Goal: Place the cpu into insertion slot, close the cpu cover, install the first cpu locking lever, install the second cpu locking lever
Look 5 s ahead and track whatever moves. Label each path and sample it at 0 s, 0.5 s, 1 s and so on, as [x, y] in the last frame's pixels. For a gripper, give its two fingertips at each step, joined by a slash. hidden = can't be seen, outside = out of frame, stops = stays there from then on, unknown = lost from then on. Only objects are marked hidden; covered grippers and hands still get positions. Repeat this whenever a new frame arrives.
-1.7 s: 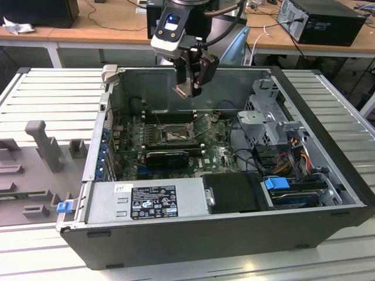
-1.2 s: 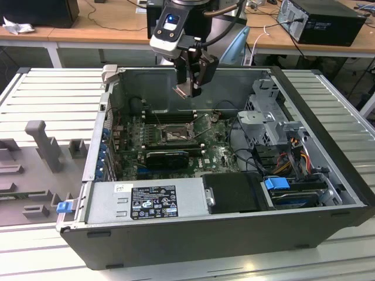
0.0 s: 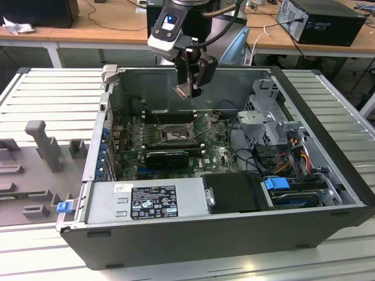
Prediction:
silver cpu chip: [187, 90] [187, 90] [187, 91] [187, 91] [187, 92] [187, 94] [186, 95] [186, 96] [186, 97] stops
gripper: [194, 96]/[183, 85] [194, 97]/[183, 86] [194, 97]/[184, 86] [193, 98]/[185, 87] [193, 99]/[185, 87] [193, 100]/[186, 88] [193, 101]/[186, 89] [192, 103]/[186, 91] [192, 105]/[186, 92] stops

